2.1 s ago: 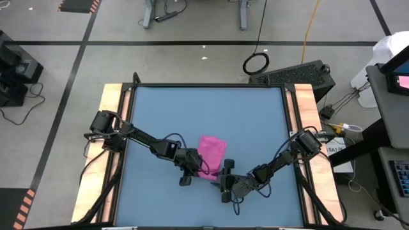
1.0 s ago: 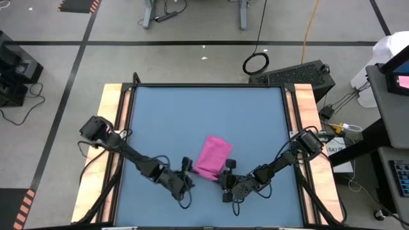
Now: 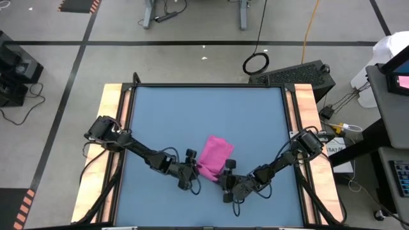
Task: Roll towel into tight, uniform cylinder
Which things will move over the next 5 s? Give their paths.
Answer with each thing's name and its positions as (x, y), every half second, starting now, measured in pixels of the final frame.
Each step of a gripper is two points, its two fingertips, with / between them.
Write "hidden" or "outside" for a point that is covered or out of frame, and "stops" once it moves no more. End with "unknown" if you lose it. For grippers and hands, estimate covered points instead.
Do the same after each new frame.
robot's left gripper: (201, 166)/(199, 172) (202, 172)/(201, 173) (203, 172)/(202, 173) (203, 171)/(203, 173) (203, 171)/(203, 173) (204, 170)/(204, 172) (206, 166)/(205, 175) (205, 167)/(203, 178) (207, 173)/(206, 174) stops
robot's right gripper: (214, 182)/(214, 178) (219, 186)/(220, 177) (217, 191)/(218, 181) (215, 186)/(216, 176) (212, 181)/(215, 171) (214, 179)/(216, 173) (216, 179)/(217, 176) (216, 180)/(217, 177) (216, 181)/(217, 177) (220, 194)/(221, 182) (216, 186)/(219, 175)

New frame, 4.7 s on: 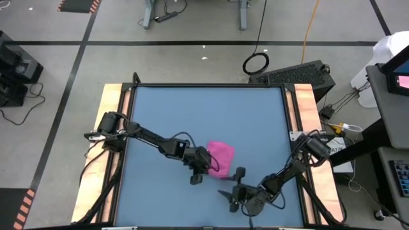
robot's left gripper: (208, 172)/(208, 173) (208, 172)/(208, 174) (209, 171)/(208, 172) (210, 170)/(206, 182) (210, 168)/(207, 180) (211, 167)/(208, 178) (210, 165)/(209, 173) (208, 173)/(207, 175) (209, 174)/(209, 176) stops
robot's right gripper: (218, 190)/(220, 179) (215, 185)/(217, 174) (215, 183)/(219, 173) (217, 181)/(220, 173) (217, 181)/(220, 173) (217, 181)/(220, 173) (217, 181)/(220, 174) (219, 189)/(221, 178) (217, 184)/(219, 175) (219, 183)/(222, 174) (216, 185)/(219, 176)

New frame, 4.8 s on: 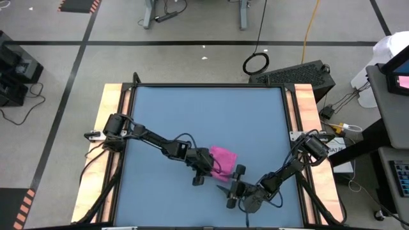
robot's right gripper: (216, 184)/(219, 175) (218, 183)/(220, 174) (218, 182)/(222, 174) (219, 182)/(222, 174) (219, 182)/(222, 174) (219, 182)/(222, 173) (219, 182)/(222, 173) (219, 182)/(222, 174) (222, 186)/(225, 176) (220, 178)/(223, 170) (220, 177)/(223, 169)

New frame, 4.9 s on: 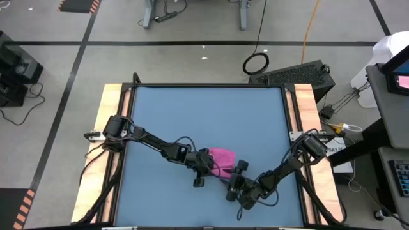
pink towel: (220, 163) (220, 163) (220, 162) (220, 163) (219, 164) (220, 165) (220, 165) (220, 165) (220, 165) (218, 168) (217, 171)
robot's left gripper: (210, 175)/(210, 176) (211, 171)/(210, 177) (212, 175)/(209, 186) (214, 166)/(211, 176) (212, 170)/(211, 173) (211, 174)/(210, 176) (210, 174)/(210, 175) (210, 174)/(210, 175) (211, 171)/(210, 177) (210, 172)/(207, 183) (209, 177)/(208, 186)
robot's right gripper: (220, 177)/(223, 169) (223, 174)/(224, 171) (223, 175)/(224, 172) (222, 176)/(224, 172) (221, 178)/(223, 175) (227, 193)/(227, 181) (221, 190)/(223, 179) (218, 181)/(220, 172) (221, 178)/(222, 172) (220, 182)/(221, 178) (218, 186)/(220, 182)

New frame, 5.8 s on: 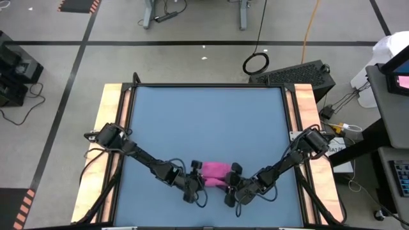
robot's left gripper: (206, 181)/(205, 184) (206, 183)/(205, 185) (205, 183)/(204, 185) (206, 181)/(205, 185) (205, 172)/(203, 183) (209, 177)/(207, 189) (208, 182)/(207, 186) (208, 188)/(207, 191) (208, 185)/(208, 188) (210, 180)/(210, 185) (208, 176)/(208, 188)
robot's right gripper: (217, 185)/(219, 180) (223, 199)/(222, 188) (220, 190)/(220, 181) (218, 185)/(219, 176) (218, 181)/(218, 178) (217, 185)/(218, 183) (217, 186)/(218, 183) (221, 195)/(222, 184) (218, 197)/(219, 187) (217, 191)/(218, 182) (218, 187)/(219, 183)

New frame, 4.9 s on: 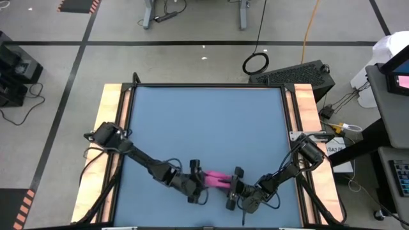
pink towel: (217, 180) (217, 179) (217, 179) (218, 180) (220, 181) (221, 183) (221, 184) stops
robot's left gripper: (209, 176)/(209, 188) (207, 180)/(205, 191) (209, 176)/(207, 187) (209, 179)/(208, 183) (208, 181)/(208, 184) (210, 181)/(209, 183) (212, 180)/(211, 185) (215, 180)/(213, 186) (218, 184)/(216, 190) stops
robot's right gripper: (218, 188)/(219, 182) (218, 187)/(219, 184) (218, 187)/(219, 184) (218, 190)/(220, 184) (221, 192)/(223, 183) (222, 189)/(222, 188) (224, 191)/(224, 191) (225, 192)/(225, 191) (225, 191)/(225, 191) (225, 188)/(225, 188) (224, 186)/(224, 186)

